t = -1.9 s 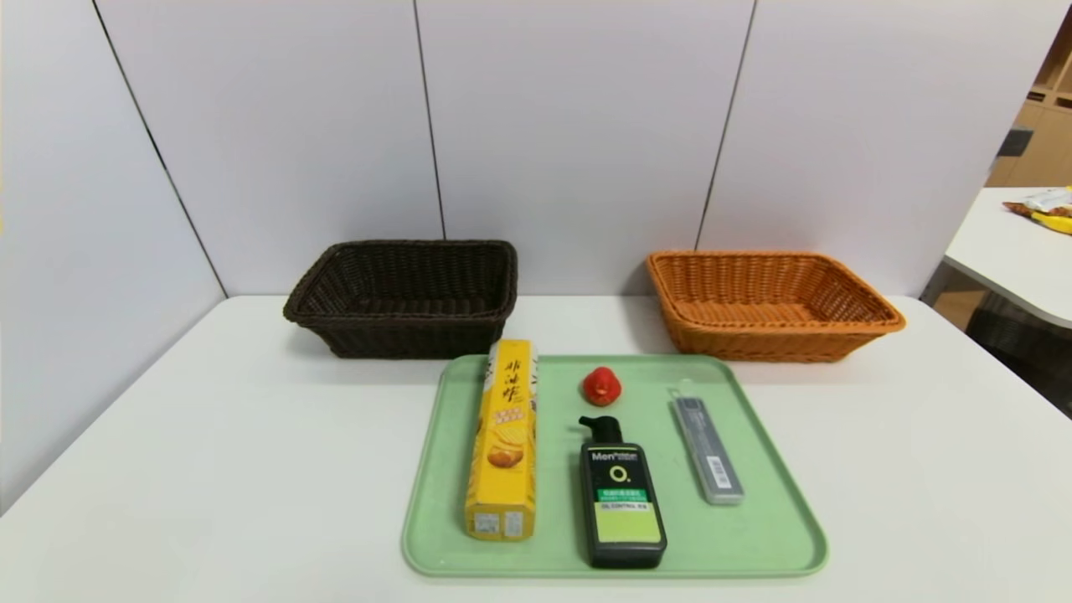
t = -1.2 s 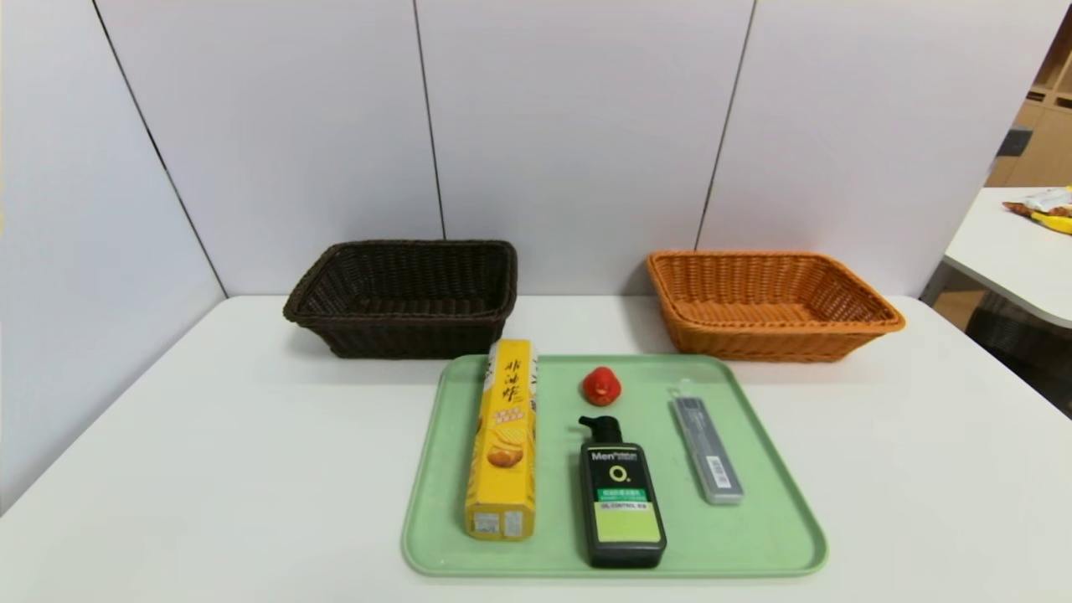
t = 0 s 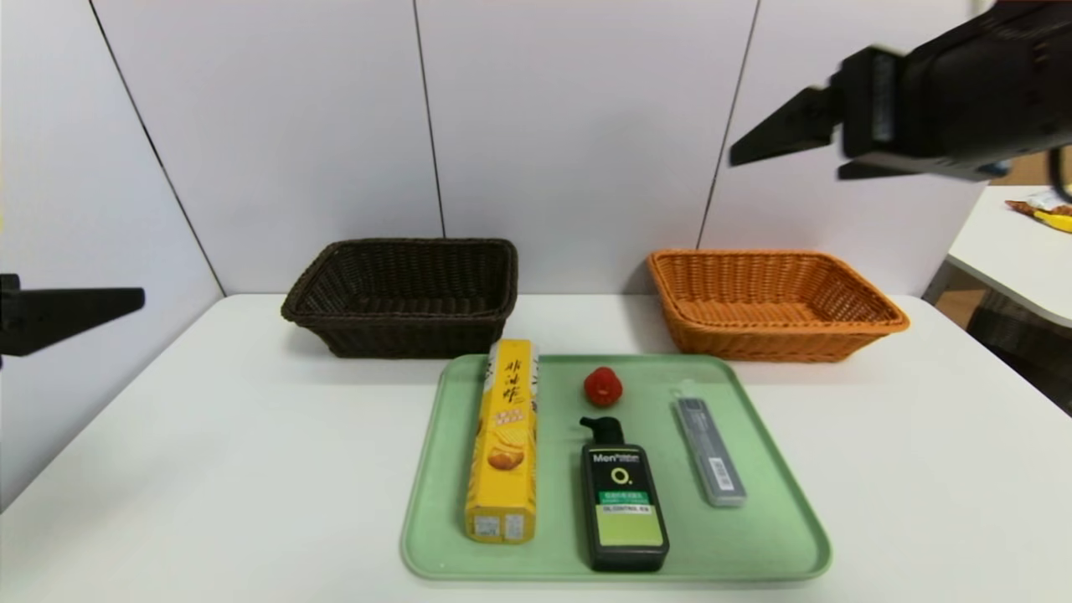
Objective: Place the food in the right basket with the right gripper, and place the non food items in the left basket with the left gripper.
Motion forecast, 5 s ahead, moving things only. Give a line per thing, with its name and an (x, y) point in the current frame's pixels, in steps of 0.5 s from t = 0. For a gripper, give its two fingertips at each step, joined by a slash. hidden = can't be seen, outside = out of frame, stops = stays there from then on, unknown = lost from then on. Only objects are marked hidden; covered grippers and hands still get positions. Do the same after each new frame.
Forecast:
yellow snack box: (504, 439) (504, 439) (504, 439) (504, 439) (504, 439) (504, 439) (504, 439) (504, 439) (514, 438) (536, 426) (559, 406)
robot's left gripper: (6, 277)/(127, 283) (81, 349)/(197, 366) (88, 367)/(203, 387) (78, 383)/(194, 403) (70, 400)/(186, 422) (73, 406)/(189, 428) (77, 417)/(192, 440) (69, 421)/(185, 444) stops
robot's right gripper: (778, 138)/(880, 153) (545, 316)/(646, 330) (496, 360)/(594, 386) (483, 387)/(579, 409) (467, 408)/(562, 423) (467, 413)/(557, 415) (470, 430)/(556, 421) (469, 434)/(553, 425) (492, 429)/(533, 425) (507, 416)/(547, 413) (541, 395)/(580, 399)

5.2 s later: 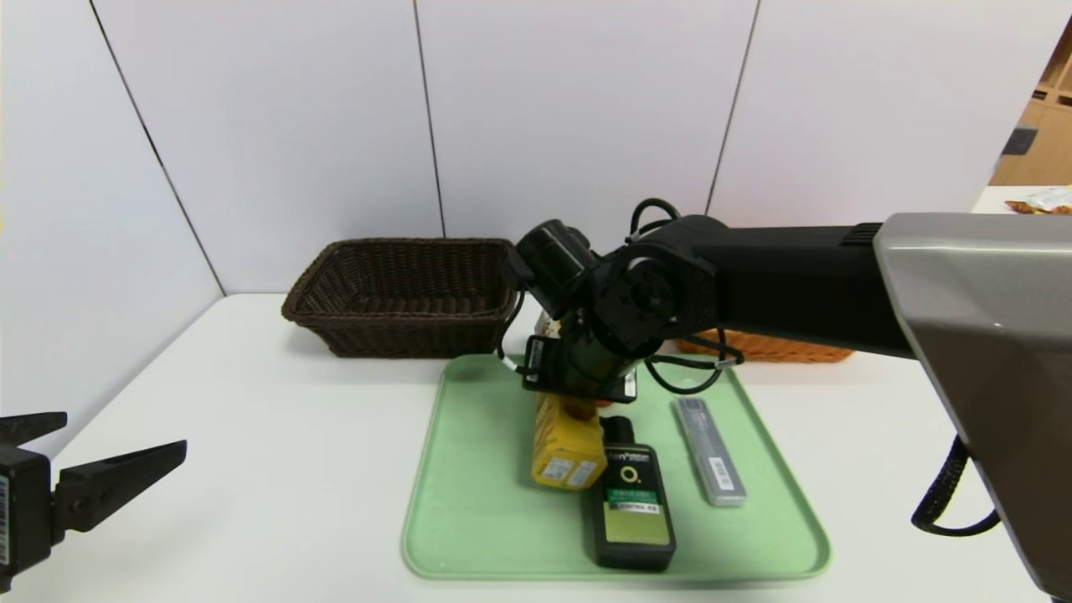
yellow snack box: (568, 395) (599, 322) (708, 174) (775, 186) (787, 235) (783, 250) (776, 255) (768, 270) (757, 292) (762, 300) (764, 301)
robot's left gripper: (66, 422)/(182, 444) (70, 433)/(185, 455) (71, 435)/(186, 458) (72, 432)/(188, 454) (70, 430)/(186, 452) (70, 430)/(186, 452) (70, 430)/(186, 453) (70, 429)/(187, 451) (71, 429)/(187, 452) (71, 429)/(187, 452) (75, 400)/(191, 420)
robot's right gripper: (547, 384)/(585, 388) (573, 308)/(613, 314) (695, 163)/(730, 182) (768, 171)/(792, 199) (780, 222)/(799, 251) (781, 236)/(798, 265) (774, 247)/(788, 276) (767, 253)/(786, 289) (761, 246)/(788, 297) (771, 191)/(807, 253) (802, 167)/(875, 234)

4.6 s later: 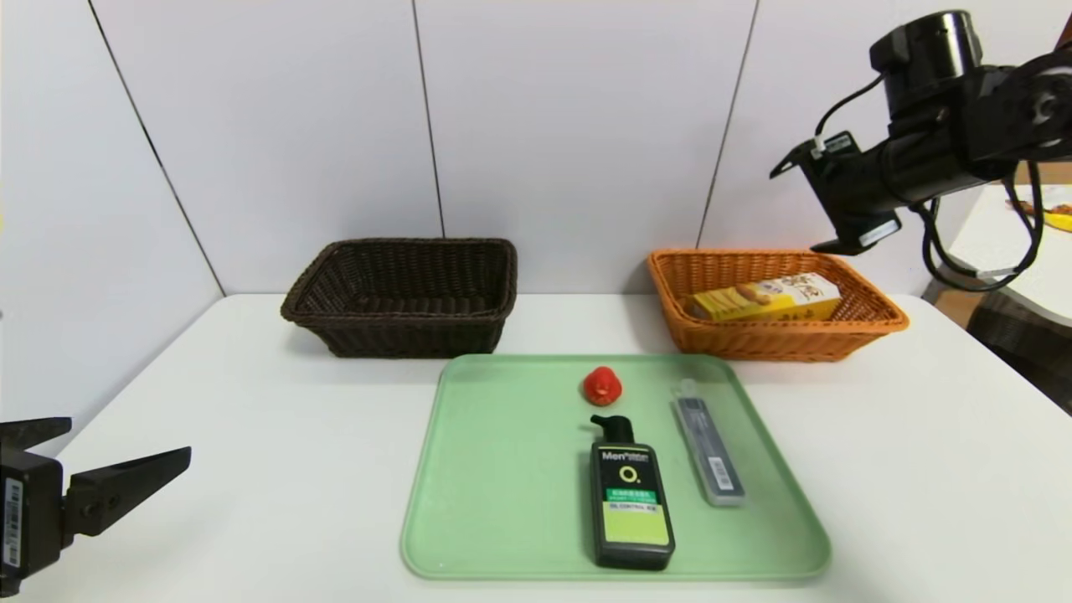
robot's left gripper: (71, 427)/(187, 449) (78, 399)/(194, 419) (174, 335)/(281, 355) (301, 306)/(416, 316) (442, 322)/(564, 355) (513, 358)/(632, 408) (553, 367)/(671, 428) (539, 437)/(663, 470) (584, 469)/(704, 486) (579, 468)/(696, 486) (574, 461)/(678, 475)
robot's right gripper: (775, 179)/(814, 245) (818, 169)/(900, 234) (926, 183)/(1053, 239) (1042, 201)/outside outside outside outside outside outside outside outside

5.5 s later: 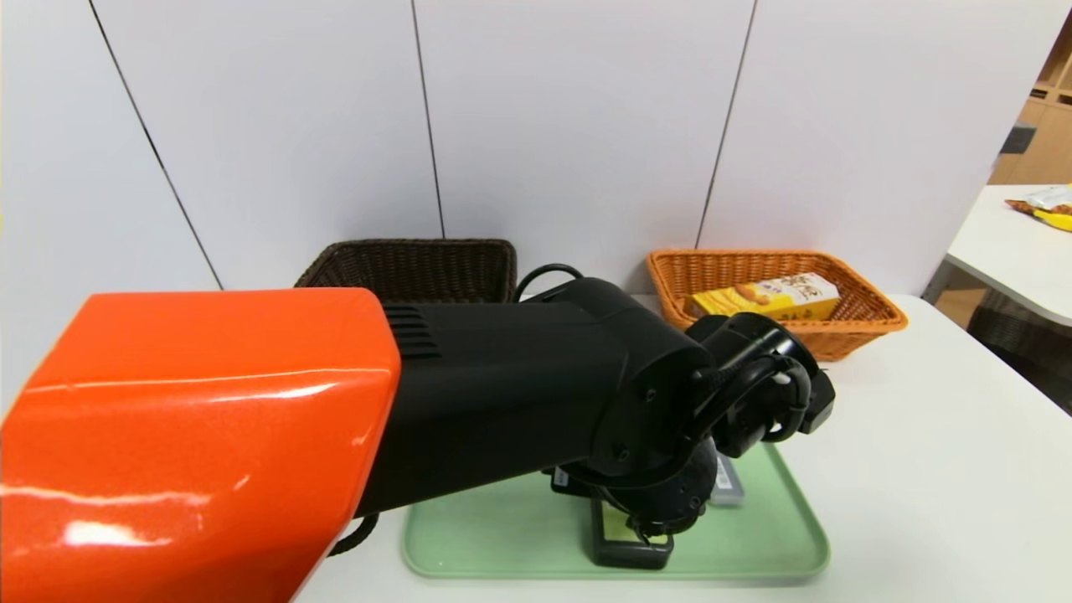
black pump bottle with green label: (630, 496) (630, 496) (630, 496) (630, 496) (630, 496) (630, 496) (630, 496) (630, 496) (629, 495) (623, 492) (614, 462)
robot's left gripper: (568, 458)/(668, 472) (571, 461)/(669, 476) (572, 465)/(669, 480) (573, 468)/(669, 483) (572, 465)/(666, 480) (571, 461)/(665, 475) (572, 461)/(665, 475) (572, 462)/(666, 476) (584, 467)/(652, 477) (589, 468)/(645, 476) (583, 433)/(643, 442)

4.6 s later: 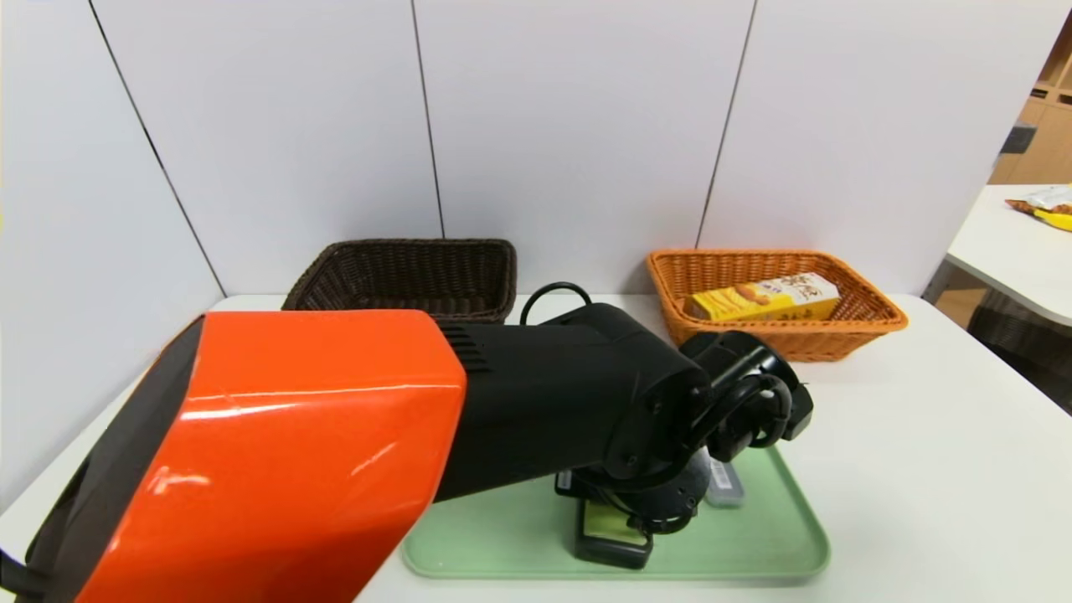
black pump bottle with green label: (621, 491) (612, 455) (600, 420) (526, 352) (453, 284) (391, 234) (378, 255) (374, 278) (385, 296) (385, 296) hidden
robot's left gripper: (588, 465)/(644, 474) (580, 429)/(641, 437) (567, 394)/(629, 400) (487, 276)/(542, 270) (406, 217)/(453, 205) (372, 229)/(413, 217) (354, 254)/(392, 242) (343, 268)/(390, 253) (335, 263)/(394, 246) (353, 250)/(436, 236) (356, 306)/(448, 326)
robot's right gripper: outside outside outside outside outside outside outside outside outside (1023, 331)/outside (845, 312)/(972, 314)

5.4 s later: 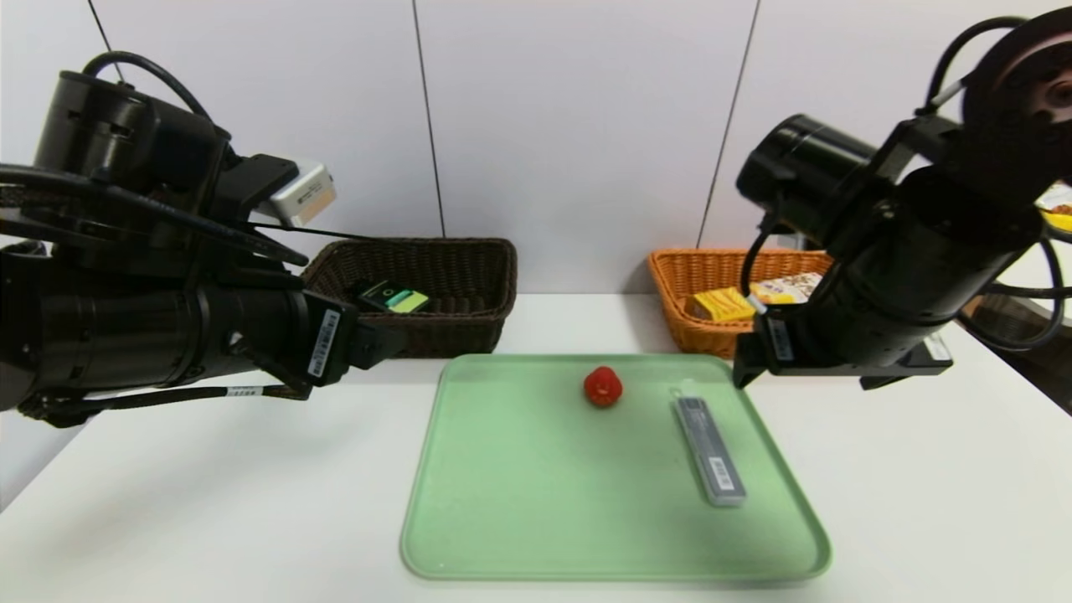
robot's left gripper: (308, 303)/(400, 335) (288, 316)/(383, 343) (284, 315)/(379, 341) (282, 313)/(377, 338) (277, 312)/(372, 337) (279, 312)/(374, 337) (282, 312)/(377, 337) (281, 301)/(376, 325) (273, 293)/(369, 315) stops
robot's right gripper: (748, 385)/(862, 381) (694, 430)/(800, 429) (680, 436)/(781, 436) (669, 444)/(765, 447) (670, 442)/(760, 442) (669, 444)/(754, 439) (670, 448)/(755, 441) (672, 448)/(756, 441) (671, 448)/(755, 442) (670, 449)/(756, 446) (691, 451)/(735, 449)

